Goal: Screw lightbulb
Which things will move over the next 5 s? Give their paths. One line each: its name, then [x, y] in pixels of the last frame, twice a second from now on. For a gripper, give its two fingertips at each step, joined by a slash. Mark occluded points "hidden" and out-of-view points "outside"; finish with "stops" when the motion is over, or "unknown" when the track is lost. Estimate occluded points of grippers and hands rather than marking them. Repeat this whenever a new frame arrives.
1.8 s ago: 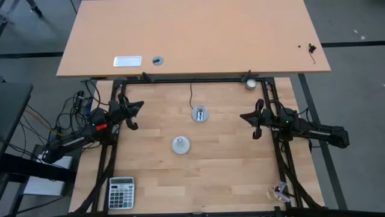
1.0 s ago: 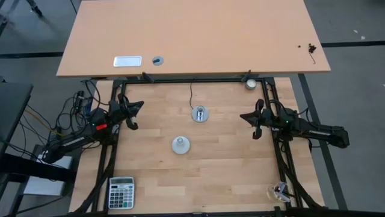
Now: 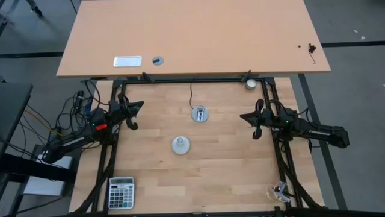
robot's left gripper: [144, 103]/[144, 103] [144, 103]/[144, 103] [144, 103]/[144, 103] [144, 103]/[144, 103] [144, 103]/[144, 103] [144, 102]/[144, 103] [144, 102]/[144, 103] [144, 104]/[145, 105] [148, 107]/[148, 112] [151, 111]/[152, 115] [156, 119]/[155, 123]
robot's right gripper: [240, 116]/[240, 115] [240, 116]/[240, 115] [244, 109]/[244, 108] [239, 108]/[239, 107] [228, 114]/[228, 111] [212, 115]/[212, 110] [198, 119]/[198, 114] [190, 125]/[191, 117] [185, 137]/[186, 126] [182, 142]/[182, 130] [186, 144]/[186, 133]

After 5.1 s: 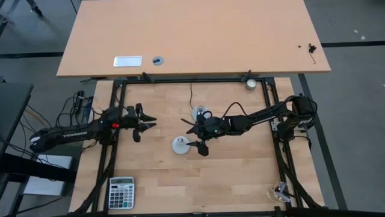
white light bulb: [180, 145] [180, 145] [180, 145] [178, 141] [175, 124] [176, 119] [174, 123] [173, 124] [173, 125] [173, 127] [176, 127]
robot's left gripper: [157, 120]/[156, 125] [161, 131]/[160, 136] [166, 133]/[165, 138] [167, 132]/[167, 137] [171, 124]/[171, 129] [192, 129]/[191, 135] [186, 124]/[186, 130] [183, 123]/[183, 130] [183, 125]/[183, 131] [183, 127]/[183, 133] [184, 129]/[182, 136]
robot's right gripper: [187, 144]/[187, 133] [183, 147]/[183, 136] [178, 145]/[179, 136] [176, 140]/[176, 134] [181, 123]/[181, 116] [182, 119]/[183, 111] [182, 125]/[182, 117] [181, 128]/[181, 120] [181, 131]/[181, 124] stops

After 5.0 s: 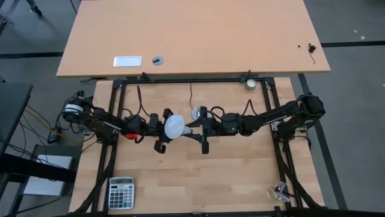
white light bulb: [176, 127] [177, 124] [177, 122] [176, 120] [176, 121] [187, 122] [191, 127] [192, 128] [193, 126] [196, 117] [199, 109]
robot's left gripper: [184, 129]/[182, 136] [184, 125]/[181, 136] [185, 120]/[183, 131] [184, 117]/[183, 128] [183, 118]/[183, 129] [183, 119]/[182, 127] [191, 126]/[189, 137] [194, 127]/[192, 138] [197, 126]/[197, 134] [198, 113]/[197, 121] [203, 107]/[204, 113]
robot's right gripper: [183, 133]/[183, 126] [183, 132]/[183, 124] [182, 131]/[183, 124] [182, 131]/[183, 124] [182, 132]/[183, 125] [183, 134]/[183, 127] [185, 139]/[185, 131] [185, 137]/[185, 130] [188, 137]/[188, 129] [201, 127]/[203, 117] [208, 118]/[209, 110]

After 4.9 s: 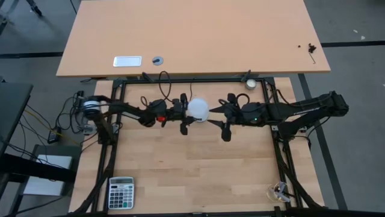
white light bulb: [198, 110] [205, 104] [205, 101] [205, 102] [205, 102] [205, 103] [204, 104] [203, 106] [203, 107] stops
round lamp socket: [200, 114] [200, 114] [200, 114] [200, 114] [200, 114] [200, 114] [200, 115] [201, 116] [202, 116] [204, 118] [208, 117]
robot's left gripper: [203, 109]/[203, 115] [209, 104]/[211, 110] [207, 100]/[209, 106] [207, 100]/[209, 106] [207, 101]/[209, 107] [207, 103]/[209, 108] [207, 103]/[209, 109] [207, 103]/[209, 109] [208, 105]/[210, 112] [207, 105]/[209, 113] [206, 106]/[208, 114]
robot's right gripper: [208, 120]/[210, 111] [201, 107]/[201, 106] [201, 100]/[201, 100] [201, 97]/[201, 96] [202, 96]/[202, 96] [202, 95]/[203, 95] [201, 96]/[201, 95] [201, 100]/[201, 99] [200, 100]/[201, 100] [199, 102]/[199, 102] [201, 103]/[201, 103]

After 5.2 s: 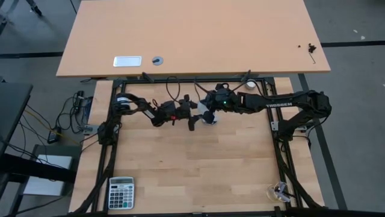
white light bulb: [206, 109] [213, 110] [218, 112] [214, 124] [211, 136] [209, 141] stops
round lamp socket: [210, 117] [218, 116] [220, 113] [221, 112] [222, 110] [222, 110] [220, 111] [219, 111] [216, 112] [206, 115] [202, 116]
robot's left gripper: [205, 106]/[206, 114] [204, 105]/[206, 113] [208, 103]/[210, 110] [209, 102]/[211, 109] [210, 103]/[211, 111] [201, 110]/[201, 114] [193, 116]/[193, 116] [190, 117]/[190, 117] [189, 117]/[189, 117] [189, 117]/[189, 117] [189, 122]/[189, 122]
robot's right gripper: [201, 102]/[201, 102] [206, 102]/[206, 102] [207, 103]/[207, 102] [211, 98]/[211, 97] [223, 104]/[225, 101] [228, 108]/[228, 108] [228, 107]/[228, 107] [221, 111]/[221, 111] [225, 105]/[226, 105] [207, 116]/[207, 115] [208, 116]/[209, 113]

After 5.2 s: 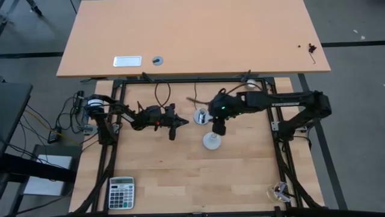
robot's right gripper: [209, 122]/[210, 116] [212, 137]/[211, 128] [212, 141]/[211, 132] [213, 144]/[212, 133] [210, 141]/[209, 133] [216, 138]/[216, 138] [221, 141]/[221, 141] [226, 144]/[226, 144] [219, 147]/[219, 147] [218, 147]/[217, 143] [212, 145]/[212, 136]

